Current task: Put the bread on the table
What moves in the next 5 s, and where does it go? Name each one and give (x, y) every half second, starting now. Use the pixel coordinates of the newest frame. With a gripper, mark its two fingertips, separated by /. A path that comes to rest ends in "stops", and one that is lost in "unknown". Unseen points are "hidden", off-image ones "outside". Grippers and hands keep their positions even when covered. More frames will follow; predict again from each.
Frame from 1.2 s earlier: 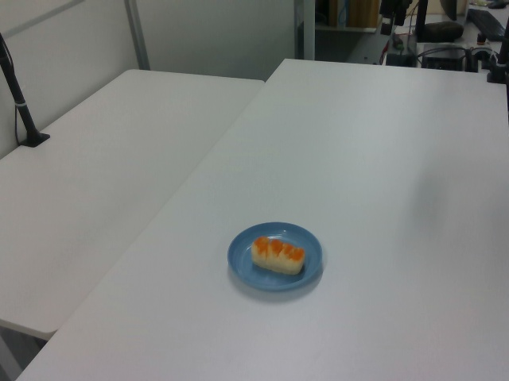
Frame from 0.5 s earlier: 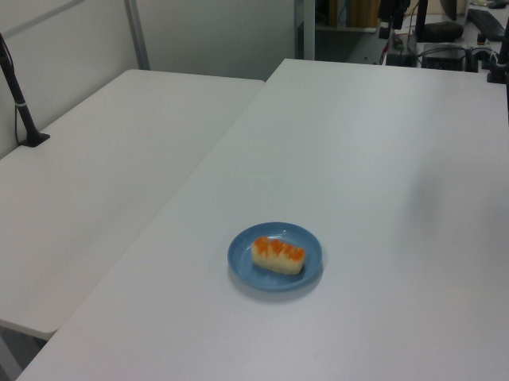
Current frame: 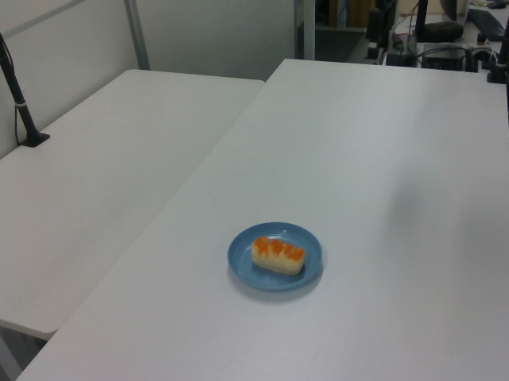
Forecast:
bread with orange top: (278, 256) (278, 256) (278, 256) (278, 256) (278, 256) (278, 256) (279, 255) (299, 233) (339, 251) (372, 271) (386, 276)
gripper: (382, 49)/(372, 60) (342, 98)/(332, 114) (318, 164)/(302, 184) (298, 210)/(278, 231) (287, 236)/(266, 257) (283, 238)/(268, 257) (281, 248)/(273, 259) (294, 219)/(291, 223) (338, 247)/(336, 253) (384, 264)/(383, 269) (386, 271)/(385, 276)

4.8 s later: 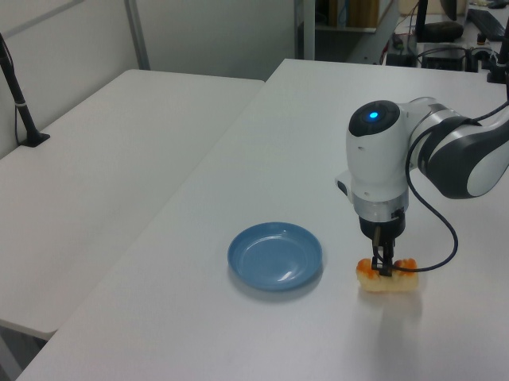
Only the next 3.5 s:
gripper: (388, 270)/(387, 275) (387, 260)/(383, 279) (386, 216)/(377, 250) (379, 116)/(363, 138) (388, 59)/(372, 75) (413, 7)/(398, 19) (401, 22)/(386, 34) (394, 27)/(380, 39)

